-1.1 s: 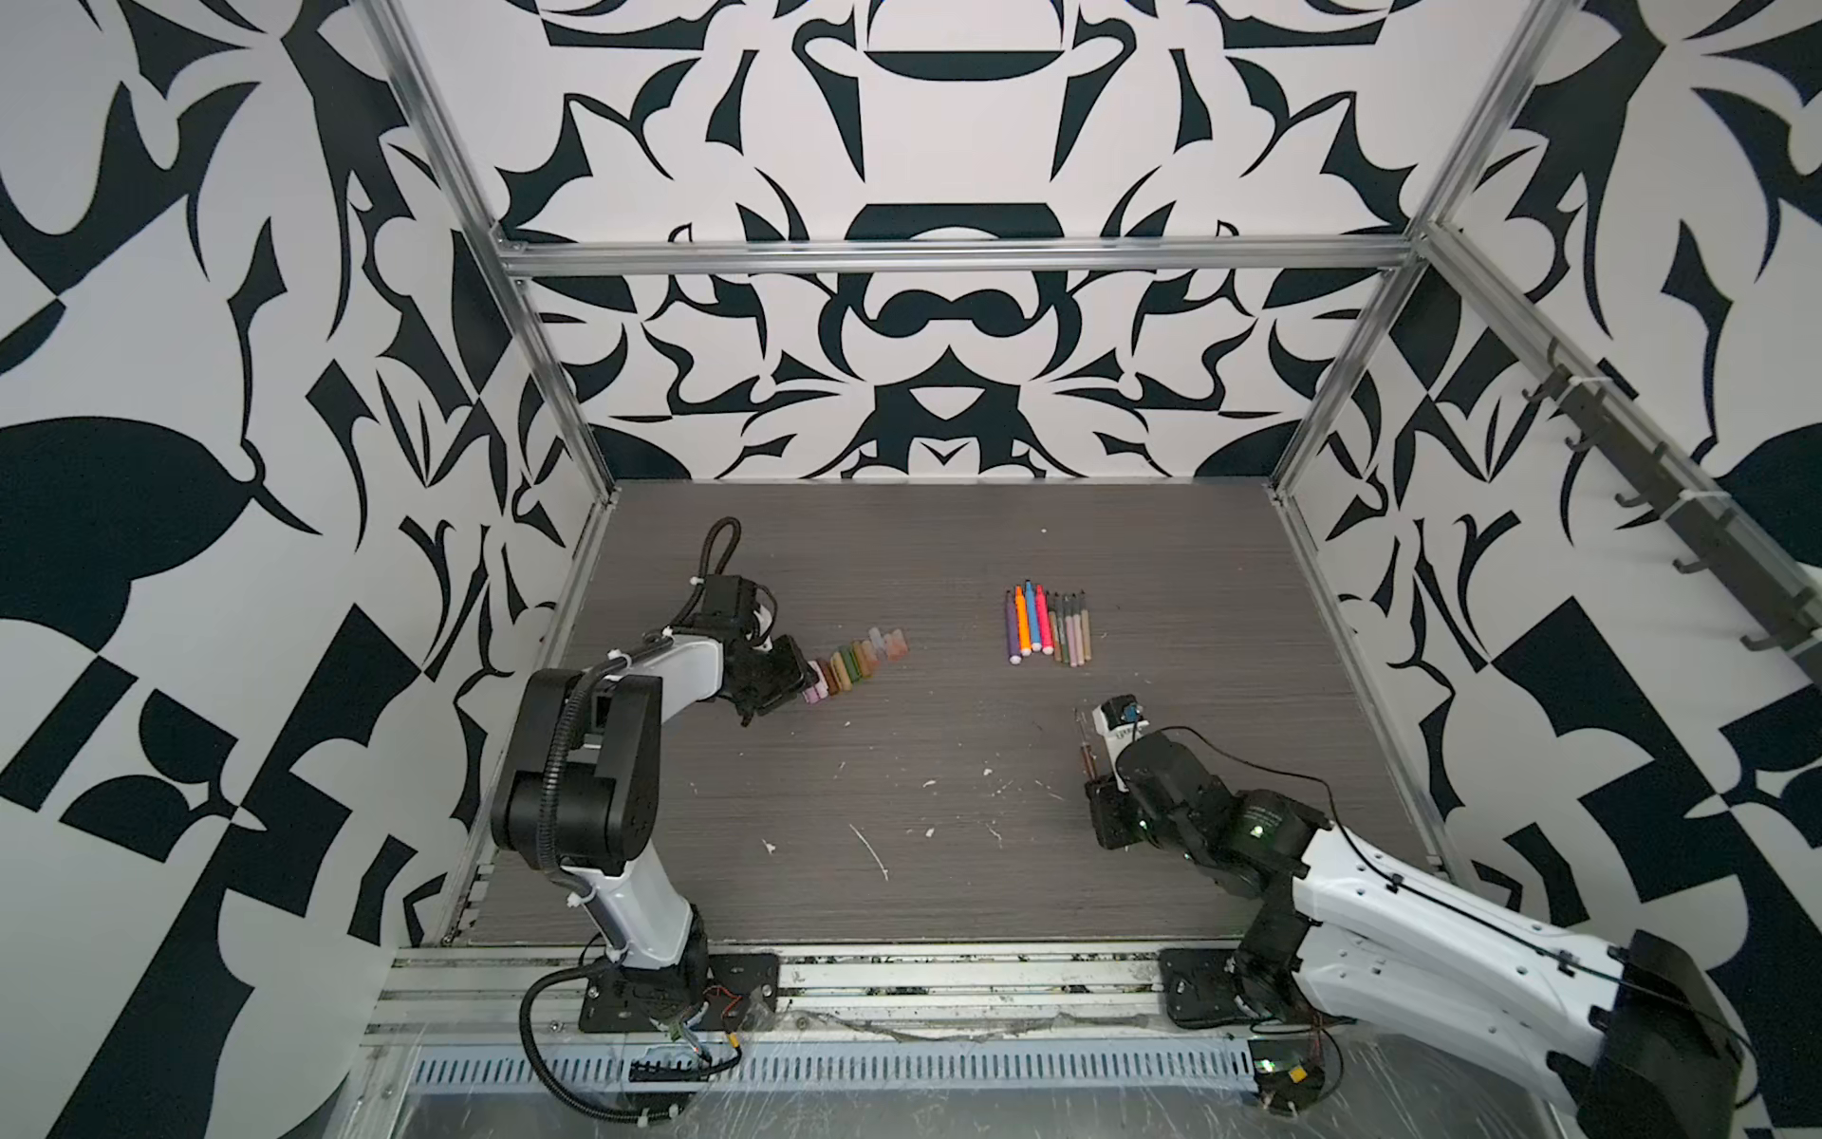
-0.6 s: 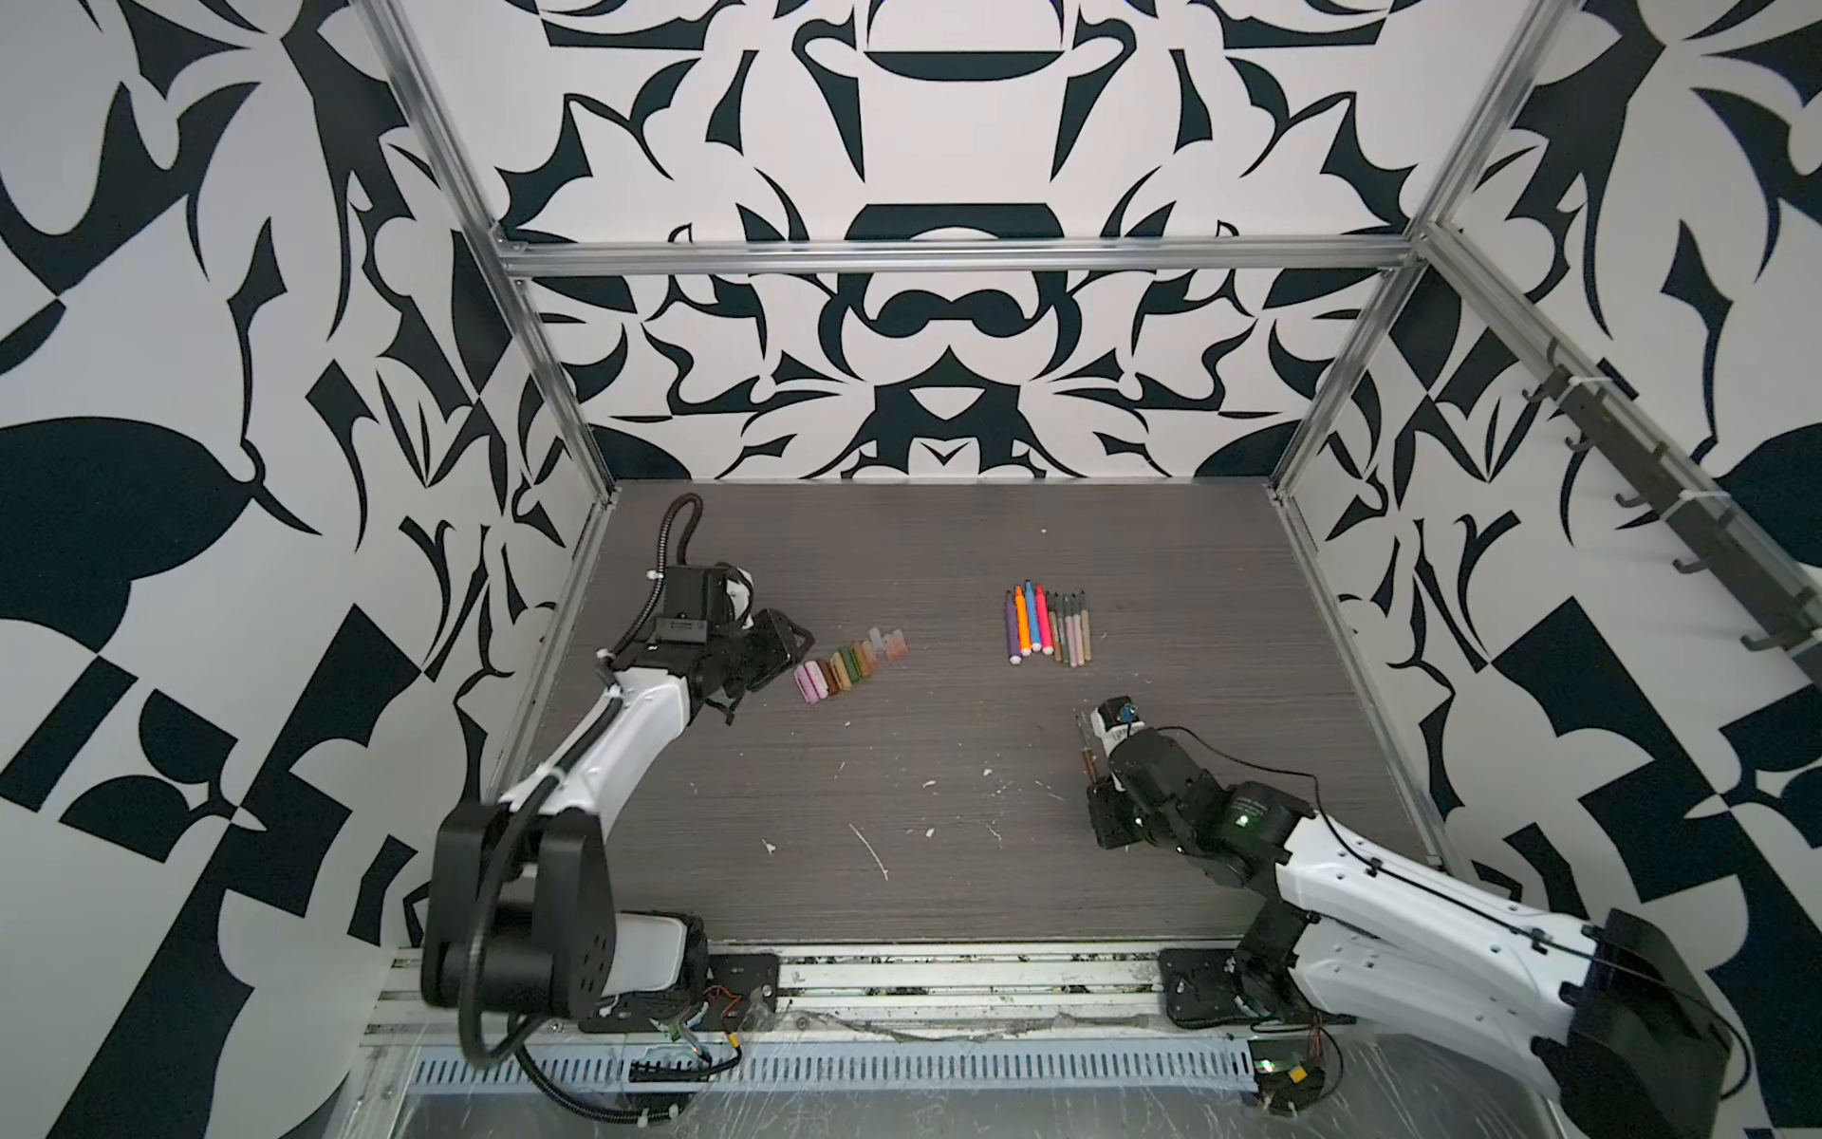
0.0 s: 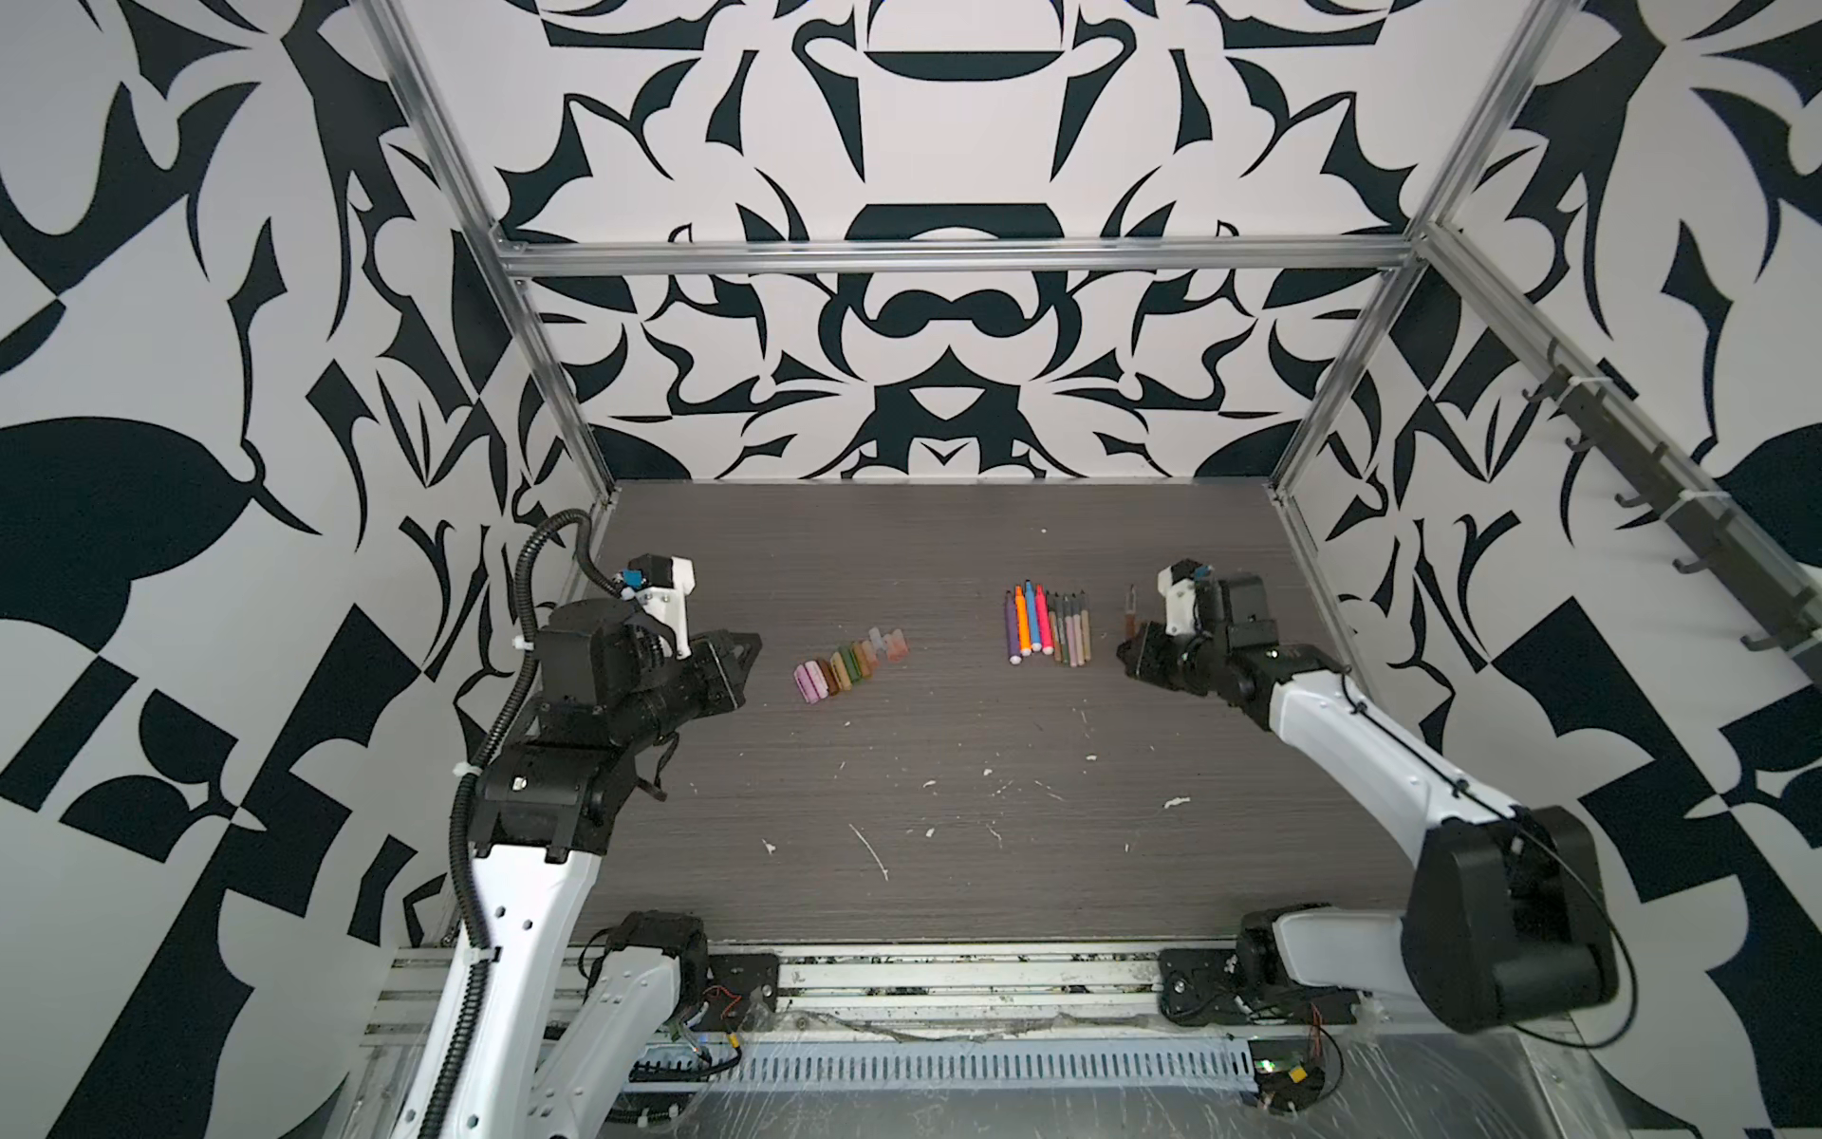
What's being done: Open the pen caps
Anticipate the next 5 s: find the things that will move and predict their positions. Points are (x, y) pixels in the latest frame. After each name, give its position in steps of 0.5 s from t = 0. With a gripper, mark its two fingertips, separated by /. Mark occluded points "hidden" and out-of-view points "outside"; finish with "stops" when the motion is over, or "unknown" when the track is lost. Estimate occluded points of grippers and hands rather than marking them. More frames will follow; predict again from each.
robot's left gripper: (757, 643)/(758, 642) (745, 676)/(746, 675) (745, 673)/(746, 673) (735, 674)/(748, 671) (735, 674)/(748, 671) (736, 674)/(748, 671) (736, 674)/(749, 671) (735, 674)/(749, 671) (741, 673)/(742, 672) (723, 668)/(772, 645) (650, 709)/(712, 667)
robot's right gripper: (1120, 649)/(1126, 651) (1116, 642)/(1121, 644) (1099, 639)/(1103, 641) (1091, 633)/(1105, 640) (1090, 633)/(1105, 640) (1080, 624)/(1093, 632) (1084, 623)/(1099, 632) (1090, 627)/(1107, 637) (1192, 599)/(1214, 607) (1259, 654)/(1295, 670) (1277, 681)/(1321, 704)

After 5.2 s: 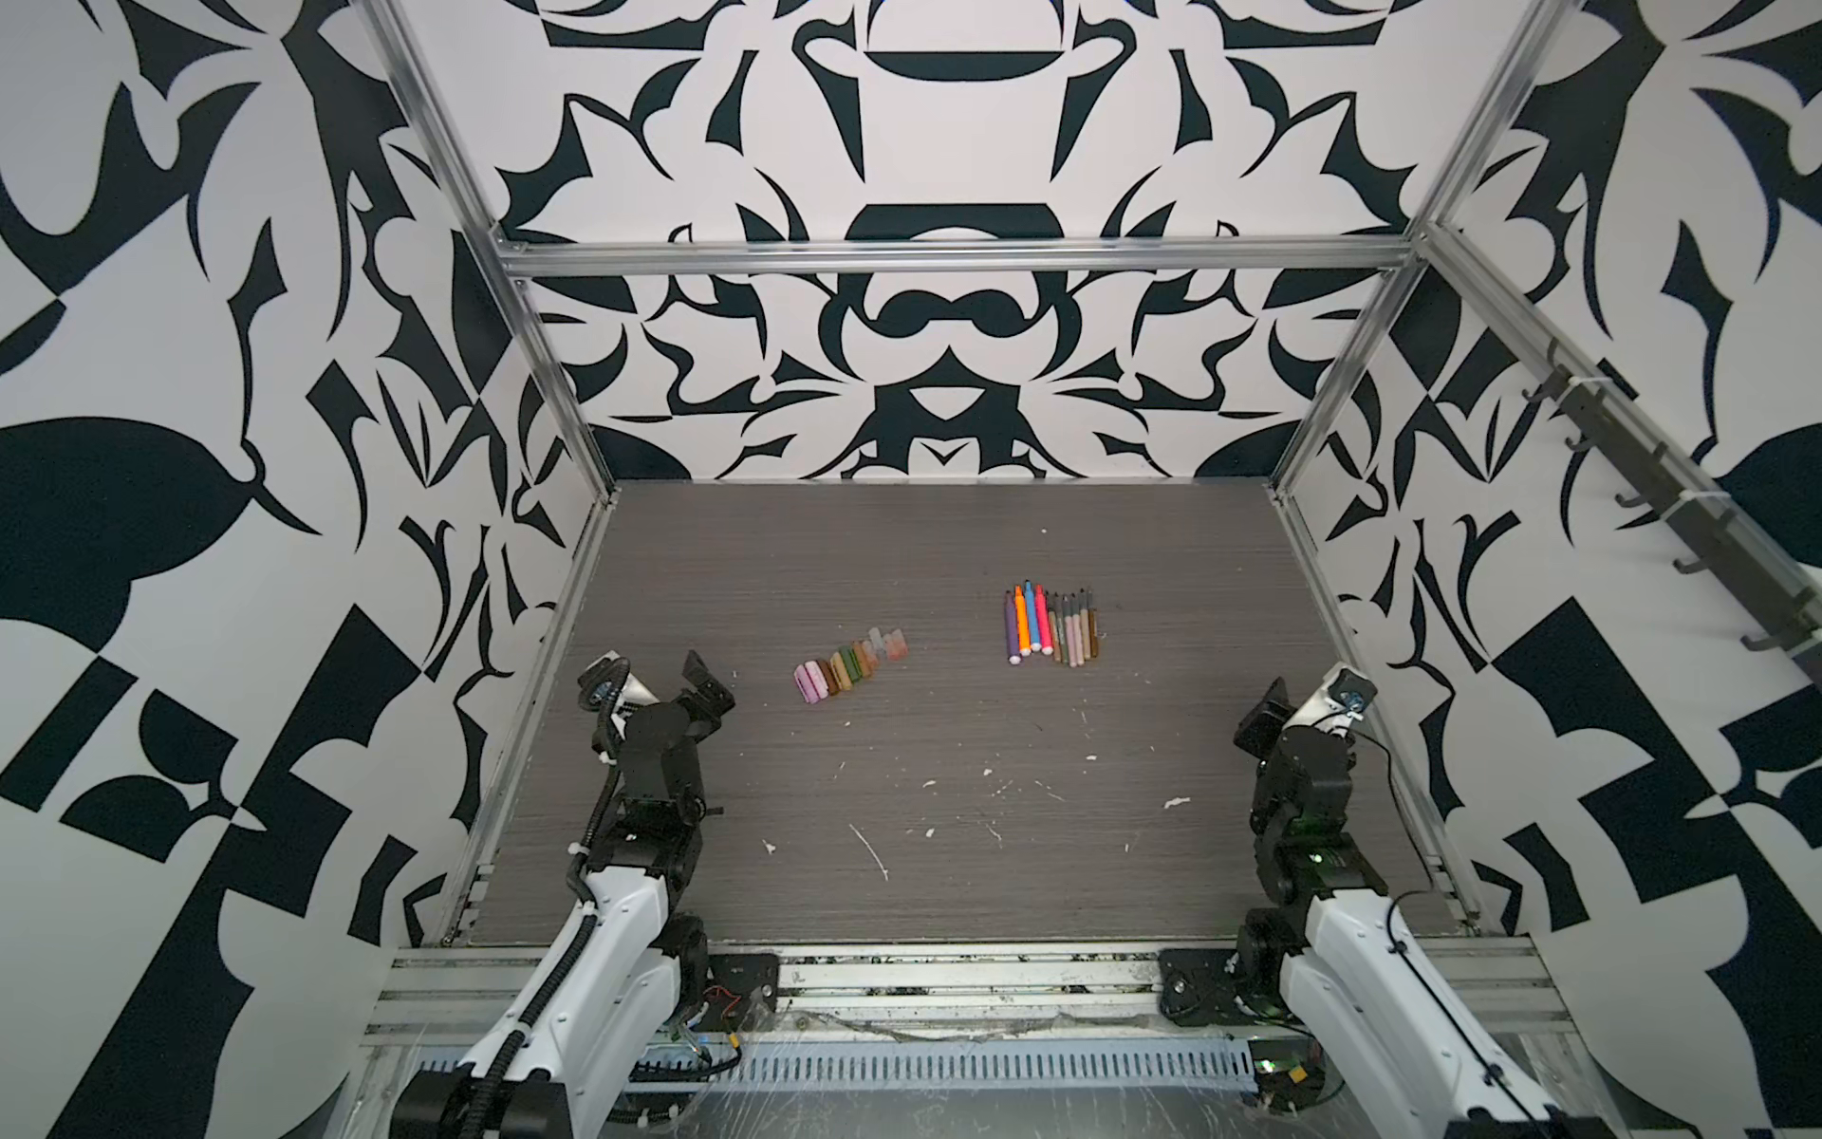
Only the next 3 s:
robot's left gripper: (627, 698)/(692, 654) (616, 695)/(688, 657) (631, 686)/(705, 660) (638, 652)/(710, 632) (662, 658)/(734, 648) stops
robot's right gripper: (1276, 682)/(1315, 704) (1267, 673)/(1308, 694) (1266, 677)/(1303, 697) (1264, 680)/(1302, 701) (1209, 686)/(1270, 706) (1152, 641)/(1224, 646) (1144, 652)/(1214, 651)

